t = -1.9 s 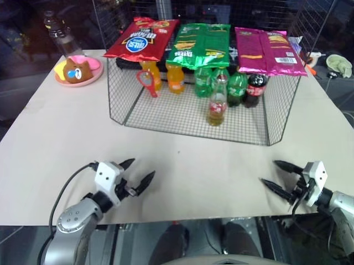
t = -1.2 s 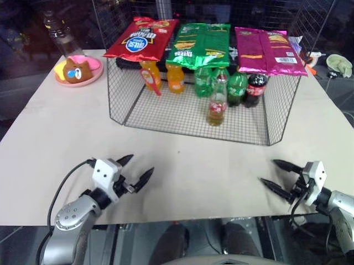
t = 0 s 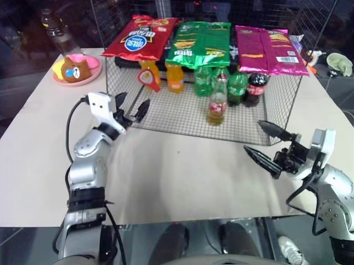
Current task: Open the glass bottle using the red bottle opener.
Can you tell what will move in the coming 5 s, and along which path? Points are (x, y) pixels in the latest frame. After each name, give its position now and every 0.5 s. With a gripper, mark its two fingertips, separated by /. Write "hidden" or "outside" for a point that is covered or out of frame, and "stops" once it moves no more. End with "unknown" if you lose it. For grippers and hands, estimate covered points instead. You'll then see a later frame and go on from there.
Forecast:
red bottle opener: (148, 79) (149, 79) (148, 78) (147, 77) (149, 74) (150, 74) (164, 90) (184, 110) (204, 130) (214, 131) (231, 130)
left gripper: (127, 92)/(150, 99) (131, 80)/(153, 85) (136, 74)/(159, 78) (142, 75)/(164, 77) (149, 73)/(157, 73) (152, 73)/(156, 73) (166, 89)/(171, 89) (187, 109)/(192, 112) (207, 130)/(212, 134) (210, 127)/(216, 132) (201, 108)/(213, 120)
right gripper: (257, 121)/(243, 146) (254, 118)/(239, 145) (251, 119)/(236, 145) (251, 120)/(236, 146) (251, 121)/(235, 147) (250, 121)/(235, 147) (240, 127)/(227, 148) (224, 138)/(217, 151) (209, 149)/(206, 155) (211, 147)/(209, 151) (226, 144)/(223, 147)

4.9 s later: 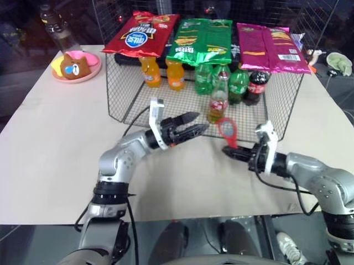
red bottle opener: (228, 133) (241, 116) (244, 117) (248, 112) (249, 110) (248, 110) (248, 110) (246, 111) (240, 112) (230, 110) (209, 110)
glass bottle: (217, 102) (217, 102) (217, 100) (211, 102) (191, 122) (179, 135) stops
metal bottle cap: (221, 76) (221, 76) (220, 74) (212, 76) (191, 97) (177, 110) (173, 113) (173, 114) (173, 114) (176, 112) (178, 112)
left gripper: (200, 114)/(210, 125) (207, 87)/(224, 100) (214, 91)/(230, 100) (211, 96)/(226, 102) (193, 115)/(208, 124) (180, 125)/(195, 135) (174, 117)/(194, 130) (171, 113)/(193, 131) (170, 114)/(189, 129) (172, 113)/(186, 122) (174, 113)/(185, 121)
right gripper: (224, 147)/(222, 150) (232, 130)/(230, 133) (235, 130)/(233, 133) (239, 125)/(236, 127) (241, 121)/(238, 124) (241, 121)/(238, 124) (240, 121)/(237, 124) (238, 121)/(235, 124) (234, 121)/(231, 125) (227, 118)/(223, 123) (211, 112)/(207, 116)

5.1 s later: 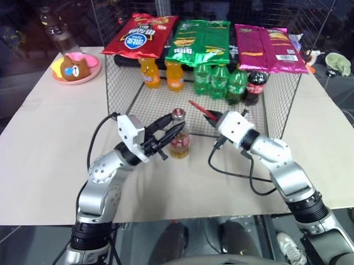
red bottle opener: (203, 110) (187, 113) (186, 114) (184, 114) (184, 113) (183, 111) (186, 102) (201, 83) (204, 83) (212, 95) (217, 116)
metal bottle cap: (178, 113) (176, 113) (176, 114) (174, 114) (175, 114) (176, 112) (180, 104) (196, 82) (200, 82) (150, 167) (138, 202)
left gripper: (174, 113)/(185, 122) (173, 113)/(184, 121) (172, 113)/(183, 121) (171, 114)/(182, 121) (171, 114)/(182, 122) (171, 114)/(182, 121) (175, 112)/(186, 120) (173, 114)/(187, 123) (169, 116)/(189, 131) (166, 119)/(187, 136) (160, 129)/(180, 148)
right gripper: (206, 110)/(203, 115) (194, 108)/(193, 117) (191, 108)/(191, 117) (190, 109)/(189, 117) (191, 103)/(189, 109) (190, 98)/(189, 103) (196, 87)/(195, 93) (212, 71)/(210, 80) (213, 75)/(211, 84) (219, 90)/(216, 99) (219, 120)/(216, 125)

